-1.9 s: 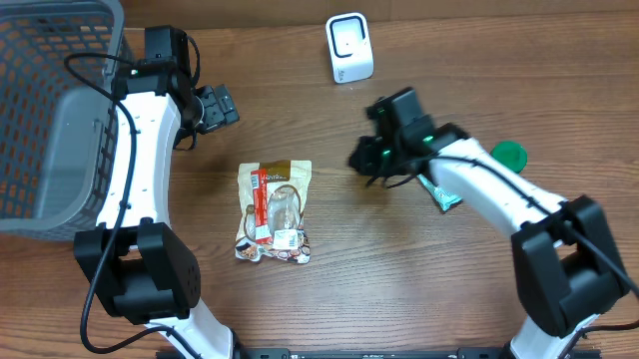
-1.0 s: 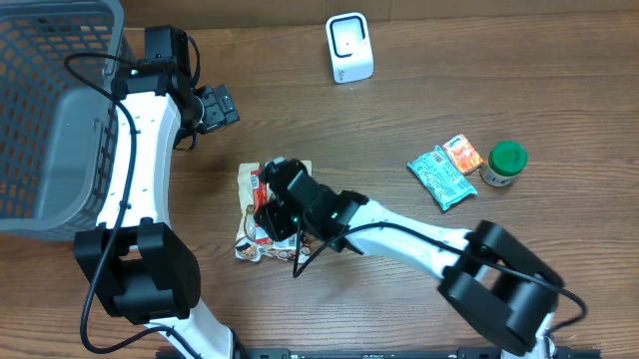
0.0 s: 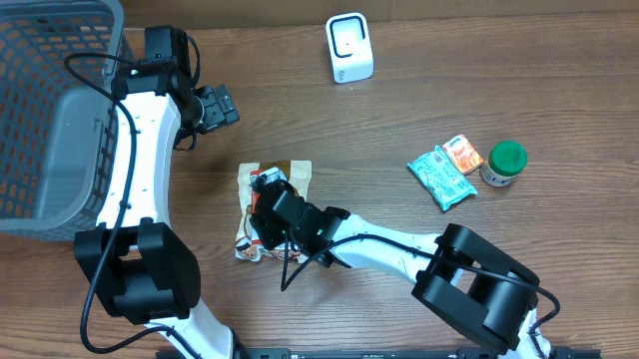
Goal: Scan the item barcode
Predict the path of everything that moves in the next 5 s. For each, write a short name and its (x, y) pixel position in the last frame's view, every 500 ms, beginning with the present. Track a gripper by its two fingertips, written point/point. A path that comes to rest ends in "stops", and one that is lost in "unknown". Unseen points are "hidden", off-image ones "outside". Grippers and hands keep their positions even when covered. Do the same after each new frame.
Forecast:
red stick packet: (261, 205) (265, 205) (307, 206) (349, 206) (367, 209) (371, 213) (373, 202) (385, 141) (393, 52) (382, 27) (373, 35)
robot's right gripper: (254, 222)/(271, 214) (263, 221)/(268, 219) (281, 202)/(281, 202) (361, 213)/(361, 213) (392, 223)/(392, 223) (391, 228)/(391, 228) (393, 230)/(393, 230) (399, 150)/(399, 150) (416, 67)/(416, 67) (400, 44)/(400, 44) (389, 45)/(389, 45)

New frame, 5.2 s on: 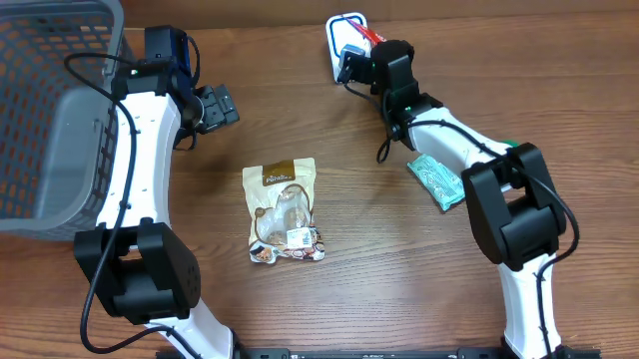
red stick packet: (371, 39) (368, 44) (371, 42) (376, 55) (415, 112) (449, 168) (445, 184) stops
beige snack pouch: (283, 210) (283, 210) (283, 210) (283, 210) (283, 210) (283, 210) (283, 210) (283, 210) (283, 210) (287, 210) (297, 208)
robot's right gripper: (389, 46)/(389, 46) (379, 53)/(379, 53) (384, 52)/(384, 52) (367, 76)/(367, 76) (434, 145)/(434, 145) (451, 181)/(451, 181) (439, 193)/(462, 190) (364, 165)/(386, 163) (260, 204)/(286, 188) (302, 192)/(332, 179) (279, 201)/(308, 188)

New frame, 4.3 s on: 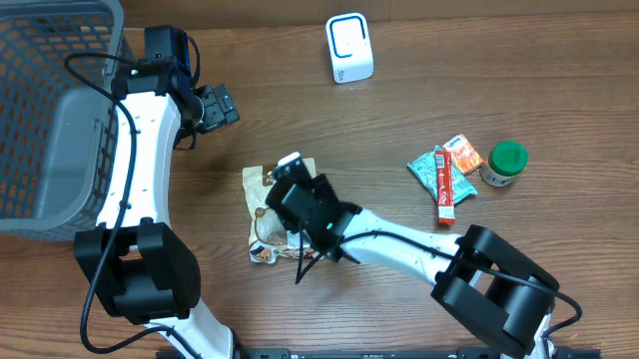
beige snack pouch: (283, 210) (293, 209) (303, 207) (313, 206) (318, 204) (313, 202) (303, 198) stops
robot's left gripper: (184, 136)/(229, 116) (184, 136)/(229, 116) (184, 136)/(229, 116) (184, 136)/(229, 116) (184, 136)/(229, 116) (184, 136)/(229, 116) (184, 136)/(229, 116) (184, 136)/(229, 116) (184, 136)/(229, 116) (230, 182)/(257, 170) (250, 227)/(277, 217)
robot's right gripper: (286, 199)/(315, 184) (282, 197)/(313, 184) (295, 205)/(325, 192) (338, 185)/(375, 182) (370, 220)/(370, 220) (321, 247)/(321, 247) (304, 228)/(322, 226) (309, 195)/(339, 179) (314, 193)/(346, 175) (316, 200)/(350, 181) (315, 192)/(351, 173)

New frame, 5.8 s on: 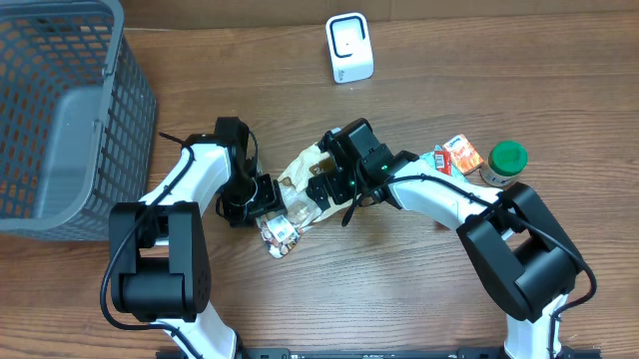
beige snack pouch: (304, 197) (303, 195) (304, 198) (305, 200) (308, 192) (318, 178) (313, 181) (321, 182) (324, 182) (328, 139) (332, 68)
robot's left gripper: (257, 224)/(284, 213) (258, 214)/(280, 206) (260, 208)/(279, 201) (270, 209)/(272, 208) (277, 184)/(279, 184) (290, 173)/(292, 173) (274, 165)/(302, 157) (228, 152)/(273, 143) (186, 152)/(233, 140) (175, 155)/(221, 141) (175, 155)/(221, 141)
robot's right gripper: (310, 193)/(344, 174) (309, 193)/(344, 174) (306, 202)/(328, 191) (305, 203)/(328, 195) (349, 178)/(382, 179) (325, 183)/(350, 182) (325, 187)/(328, 186) (333, 188)/(337, 187) (339, 186)/(343, 185) (345, 185)/(349, 183) (363, 78)/(369, 71)

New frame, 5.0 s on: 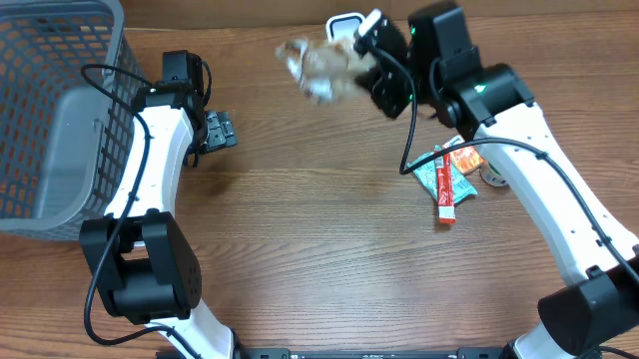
beige snack pouch: (332, 68) (341, 8) hidden hidden (365, 8) (351, 23) (354, 39) (348, 46) (341, 49) (365, 68) (377, 98)
robot's right gripper: (363, 78)/(369, 71) (376, 22)/(382, 14) outside outside (371, 3)/outside (356, 28)/(360, 21) (361, 52)/(364, 46) (345, 51)/(348, 44) (347, 57)/(351, 50) (370, 47)/(377, 42) (391, 156)/(398, 153)

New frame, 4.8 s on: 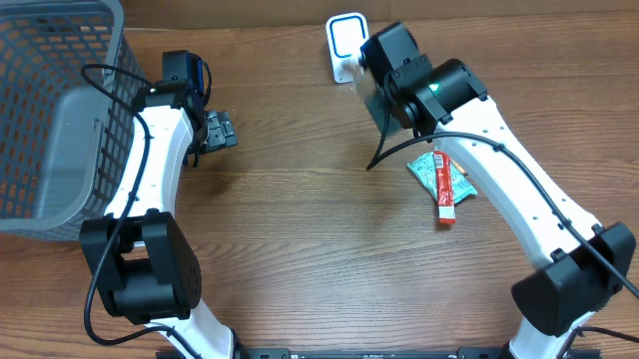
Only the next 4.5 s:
beige snack pouch: (379, 80) (373, 125) (367, 171) (364, 189) stops
robot's right gripper: (394, 112)/(402, 107) (379, 178)/(422, 160) (385, 172)/(431, 157) (385, 171)/(430, 156) (385, 171)/(430, 156) (386, 168)/(433, 152) (426, 145)/(487, 123) (512, 188)/(592, 158) (526, 230)/(601, 211) (502, 206)/(569, 187)

